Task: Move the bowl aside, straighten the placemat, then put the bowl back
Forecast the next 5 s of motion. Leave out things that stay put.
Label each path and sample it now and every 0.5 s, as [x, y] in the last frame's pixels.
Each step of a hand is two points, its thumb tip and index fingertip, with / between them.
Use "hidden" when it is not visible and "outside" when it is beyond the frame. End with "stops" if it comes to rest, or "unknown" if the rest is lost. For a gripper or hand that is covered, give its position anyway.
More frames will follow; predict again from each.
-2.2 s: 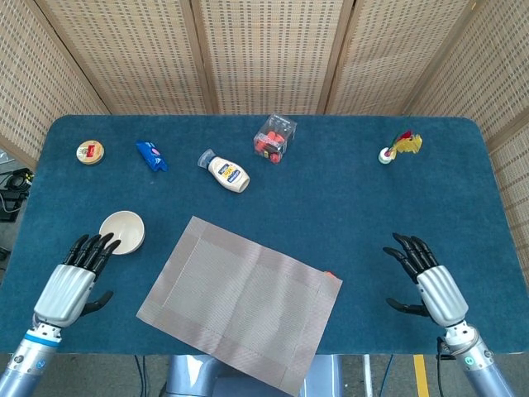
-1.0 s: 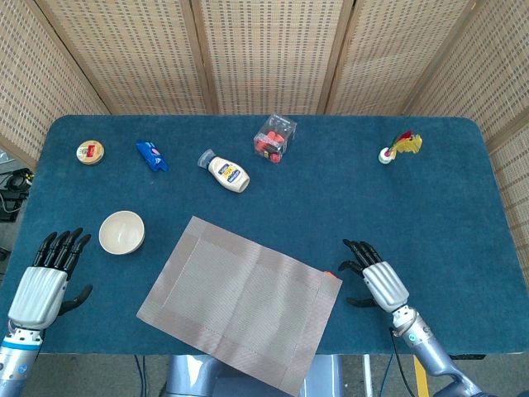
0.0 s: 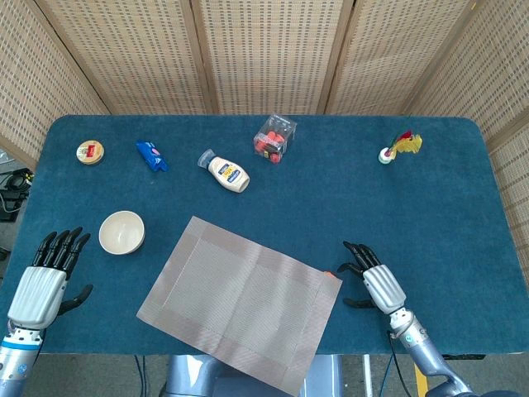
grey woven placemat: [241, 299] [241, 299] [239, 299] [236, 299] [233, 299] [233, 298] [233, 298] [235, 297] [246, 294] [255, 287] [260, 281]
right robot hand: [344, 299]/[338, 270] [335, 300]/[331, 273] [332, 294]/[329, 272] [329, 296]/[326, 275] [325, 294]/[323, 276] [329, 289]/[325, 279] [330, 289]/[327, 282] [331, 287]/[329, 281] [340, 277]/[337, 269] [345, 258]/[342, 251] [343, 237]/[340, 231]

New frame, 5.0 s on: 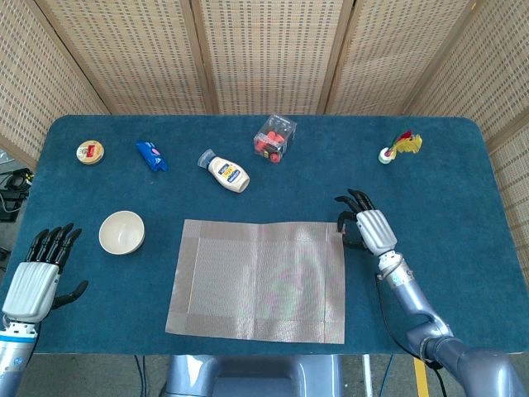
cream bowl: [122, 232] [122, 232] [122, 232] [122, 232] [122, 232] [122, 232] [122, 232] [130, 226] [142, 223] [180, 222] [234, 246]
left robot hand: [86, 282]/[80, 230] [85, 281]/[79, 229] [86, 282]/[80, 230] [91, 283]/[86, 230] [103, 269]/[108, 232] [107, 262]/[110, 238] [115, 260]/[117, 241] [119, 246]/[123, 239] [125, 240]/[130, 232] [161, 238]/[166, 231] [213, 258]/[220, 253]
right robot hand: [343, 237]/[340, 231] [335, 228]/[331, 221] [345, 233]/[338, 185] [382, 248]/[388, 195] [401, 271]/[414, 218] [398, 272]/[412, 218] [398, 272]/[414, 218] [400, 272]/[416, 218] [401, 271]/[419, 217] [403, 269]/[422, 216] [407, 267]/[429, 213]

